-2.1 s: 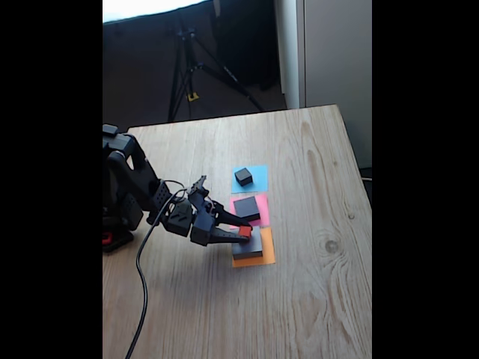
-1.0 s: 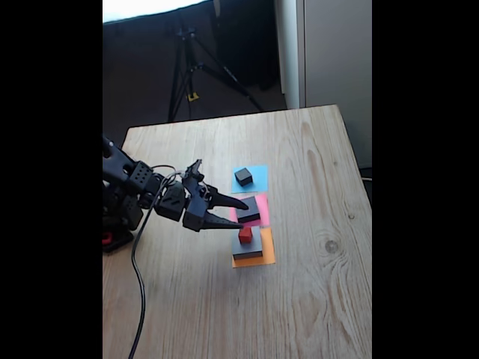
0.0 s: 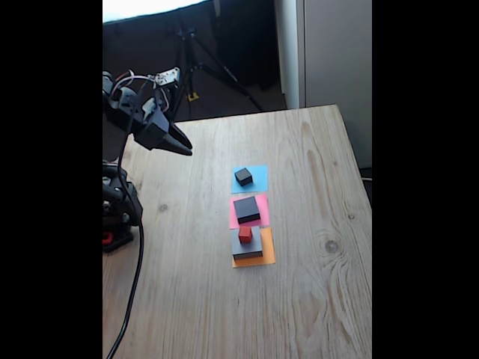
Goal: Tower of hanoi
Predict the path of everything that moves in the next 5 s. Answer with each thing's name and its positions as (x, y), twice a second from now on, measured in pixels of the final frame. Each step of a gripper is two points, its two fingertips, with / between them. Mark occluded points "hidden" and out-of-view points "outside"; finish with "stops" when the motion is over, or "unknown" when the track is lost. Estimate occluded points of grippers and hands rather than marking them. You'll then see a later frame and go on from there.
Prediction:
black robot gripper: (192, 155)/(192, 148) (177, 125)/(176, 119) (199, 149)/(195, 137) (222, 171)/(214, 153) (233, 176)/(220, 155) (239, 177)/(225, 158) (244, 178)/(230, 159) (248, 179)/(235, 161) (252, 180)/(239, 161) (251, 182)/(240, 167) (251, 182)/(242, 169)

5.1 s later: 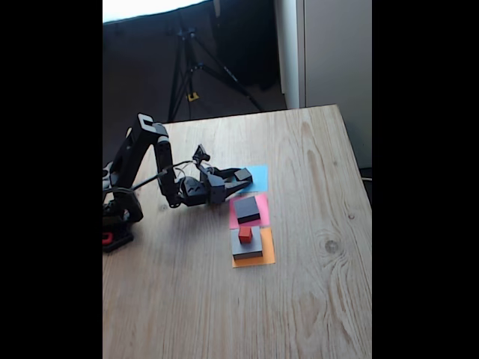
small black cube: (243, 177) (243, 177) (244, 176) (242, 169) (229, 145) (215, 120) (201, 105) (195, 134) (222, 187) (236, 197) (238, 200)
black robot gripper: (251, 182)/(242, 170) (251, 182)/(243, 171) (252, 181)/(244, 171) (249, 174)/(242, 164) (235, 152)/(229, 139) (220, 130)/(216, 114) (206, 117)/(203, 98) (200, 146)/(199, 128) (226, 196)/(227, 182) (240, 204)/(241, 189) (243, 206)/(243, 190)

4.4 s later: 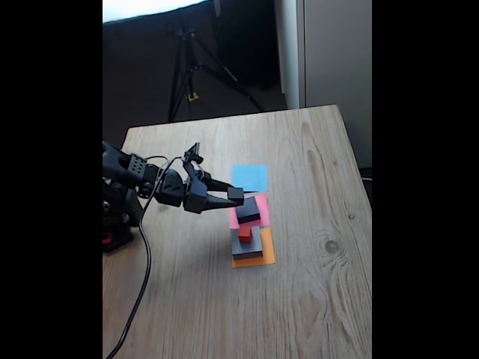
small black cube: (236, 197) (238, 199) (240, 202) stops
black robot gripper: (239, 204)/(241, 189) (243, 206)/(243, 190) (246, 207)/(245, 191) (249, 209)/(247, 191) (244, 199)/(243, 187) (230, 188)/(230, 181) (201, 170)/(202, 164) (192, 182)/(197, 173) (215, 221)/(225, 199) (237, 237)/(245, 212) (240, 239)/(249, 215)

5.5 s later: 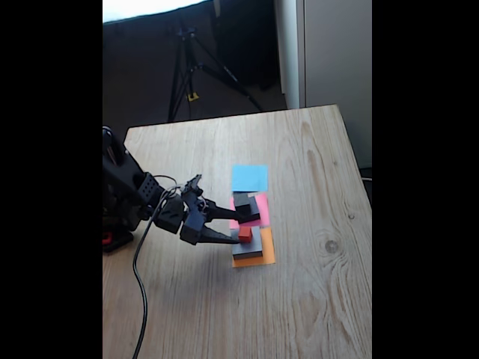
small red cube: (245, 235) (245, 235) (245, 235) (245, 236) (245, 233) (241, 208) (208, 166) (188, 144) (207, 163) (227, 180) (237, 190)
black robot gripper: (240, 242)/(249, 218) (247, 242)/(254, 218) (246, 243)/(251, 225) (245, 243)/(249, 228) (246, 239)/(249, 226) (243, 216)/(246, 203) (210, 175)/(211, 162) (191, 152)/(192, 139) (210, 170)/(210, 159) (231, 186)/(231, 176) (240, 195)/(240, 184)

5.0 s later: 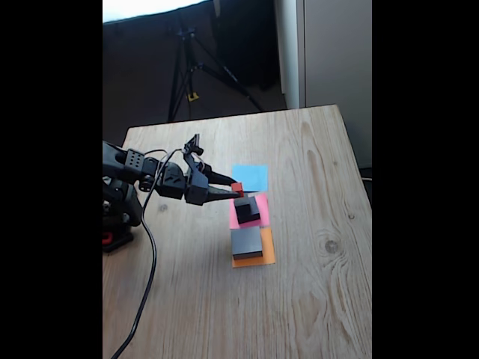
black robot gripper: (240, 195)/(240, 184) (239, 199)/(240, 188) (239, 201)/(239, 190) (239, 201)/(240, 190) (241, 201)/(241, 189) (243, 196)/(242, 184) (243, 184)/(243, 174) (228, 175)/(228, 168) (216, 182)/(219, 171) (211, 198)/(219, 180) (206, 214)/(219, 189)

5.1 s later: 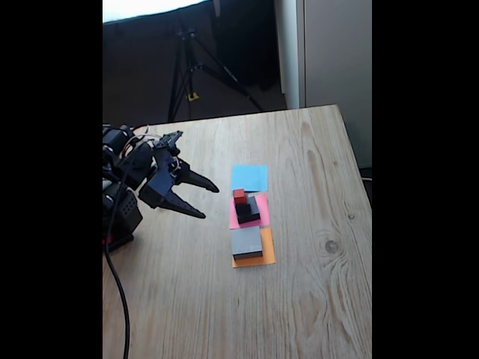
black robot gripper: (205, 217)/(219, 191) (221, 247)/(233, 206) (228, 254)/(241, 213) (231, 259)/(243, 219) (237, 264)/(246, 223) (240, 263)/(248, 224) (241, 262)/(248, 224) (242, 261)/(249, 225) (243, 260)/(250, 230) stops

